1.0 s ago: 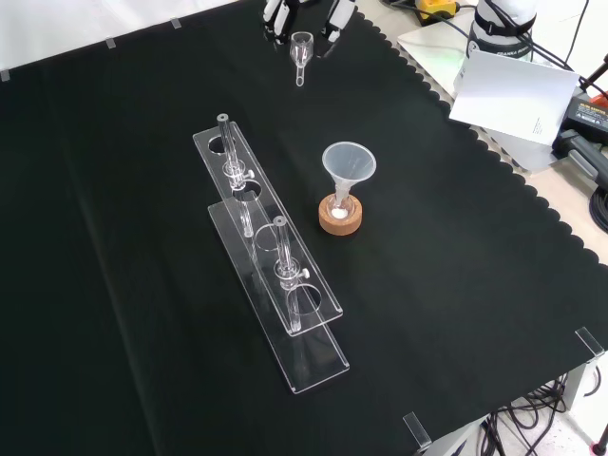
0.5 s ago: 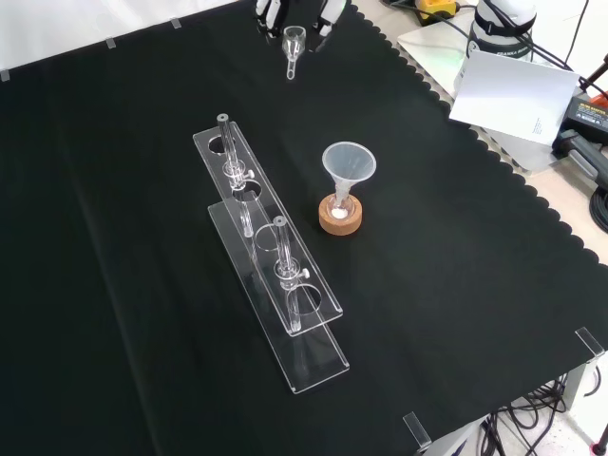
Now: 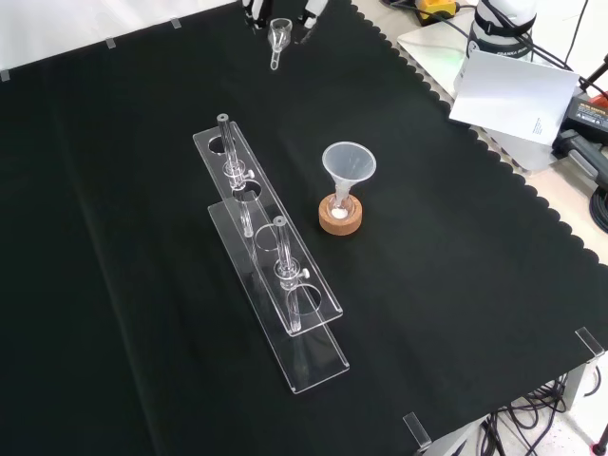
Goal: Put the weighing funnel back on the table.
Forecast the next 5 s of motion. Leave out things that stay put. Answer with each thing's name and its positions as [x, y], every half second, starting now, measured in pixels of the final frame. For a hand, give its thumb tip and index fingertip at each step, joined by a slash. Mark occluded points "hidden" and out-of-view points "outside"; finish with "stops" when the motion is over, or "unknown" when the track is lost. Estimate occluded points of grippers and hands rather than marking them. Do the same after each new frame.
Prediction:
clear glass weighing funnel: [278, 39] [261, 39] [248, 53] [234, 67] [222, 90] [214, 109] [211, 124] [208, 135] [208, 144] [209, 152] [208, 155]
robot hand: [296, 42]/[261, 30] [280, 42]/[245, 28] [266, 56]/[233, 41] [253, 69]/[220, 55] [240, 92]/[208, 79] [232, 109]/[202, 98] [229, 123]/[199, 113] [226, 133]/[196, 124] [226, 141]/[195, 132] [227, 147]/[195, 141] [227, 149]/[192, 145]

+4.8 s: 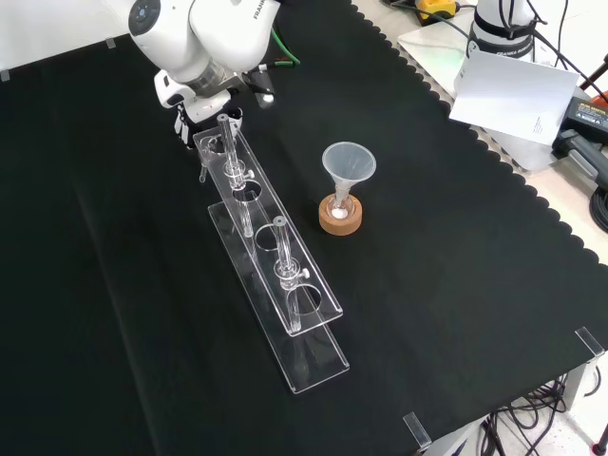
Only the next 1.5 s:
robot hand: [226, 149]/[195, 143] [228, 149]/[189, 147] [234, 147]/[168, 149] [235, 136]/[168, 128]

